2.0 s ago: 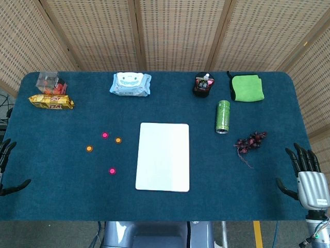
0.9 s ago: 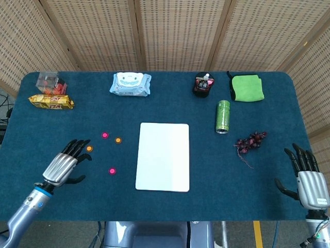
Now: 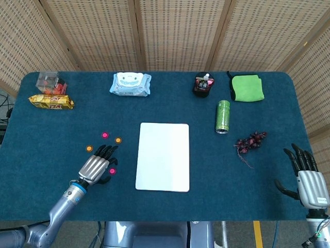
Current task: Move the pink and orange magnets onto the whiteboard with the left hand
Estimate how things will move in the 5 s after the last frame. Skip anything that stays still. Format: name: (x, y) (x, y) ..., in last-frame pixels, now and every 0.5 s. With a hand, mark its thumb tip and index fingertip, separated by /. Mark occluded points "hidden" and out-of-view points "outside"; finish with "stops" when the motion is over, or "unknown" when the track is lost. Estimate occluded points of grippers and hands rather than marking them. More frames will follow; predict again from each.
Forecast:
pink round magnet: (112, 171) (112, 171) (112, 172) (116, 166) (130, 164) (144, 173) (145, 179) stops
left robot hand: (110, 177)/(117, 164) (111, 176)/(116, 165) (111, 175)/(114, 167) (115, 170)/(118, 163) (129, 167)/(132, 160) (142, 177)/(147, 168) (140, 180)/(150, 163) (131, 167)/(142, 145) (121, 151)/(127, 135) (118, 145)/(122, 133) (119, 144)/(121, 135)

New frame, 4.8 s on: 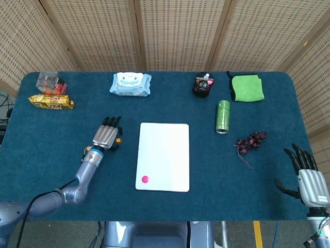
orange round magnet: (118, 140) (119, 139) (130, 148) (151, 165) (159, 175) (159, 179) stops
left robot hand: (119, 145)/(121, 135) (119, 144)/(120, 136) (129, 152)/(132, 144) (149, 169)/(154, 161) (156, 179)/(162, 171) (155, 181)/(166, 166) (128, 166)/(137, 149) (91, 154)/(95, 143) (83, 155)/(86, 144) (86, 153)/(88, 145) (88, 153)/(90, 146)

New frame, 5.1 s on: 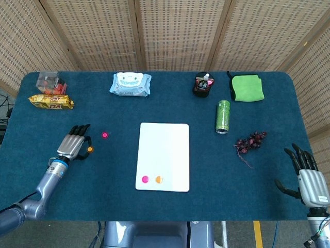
orange round magnet: (90, 149) (123, 152) (157, 167) (161, 168) stops
left robot hand: (89, 153)/(90, 146) (121, 155)/(124, 148) (154, 171)/(158, 163) (158, 172)/(162, 165) (156, 171)/(164, 157) (143, 158)/(151, 141) (111, 141)/(115, 124) (101, 140)/(104, 125) (102, 140)/(104, 130) (104, 141)/(105, 134) (105, 141)/(106, 133)

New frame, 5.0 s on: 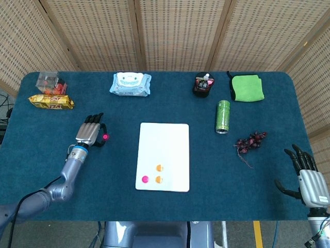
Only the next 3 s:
pink round magnet: (105, 137) (122, 145) (138, 161) (141, 164) (143, 165) stops
left robot hand: (105, 141)/(106, 133) (120, 148)/(123, 141) (136, 165)/(139, 158) (139, 167)/(142, 160) (141, 169)/(145, 162) (144, 169)/(149, 159) (145, 169)/(155, 151)

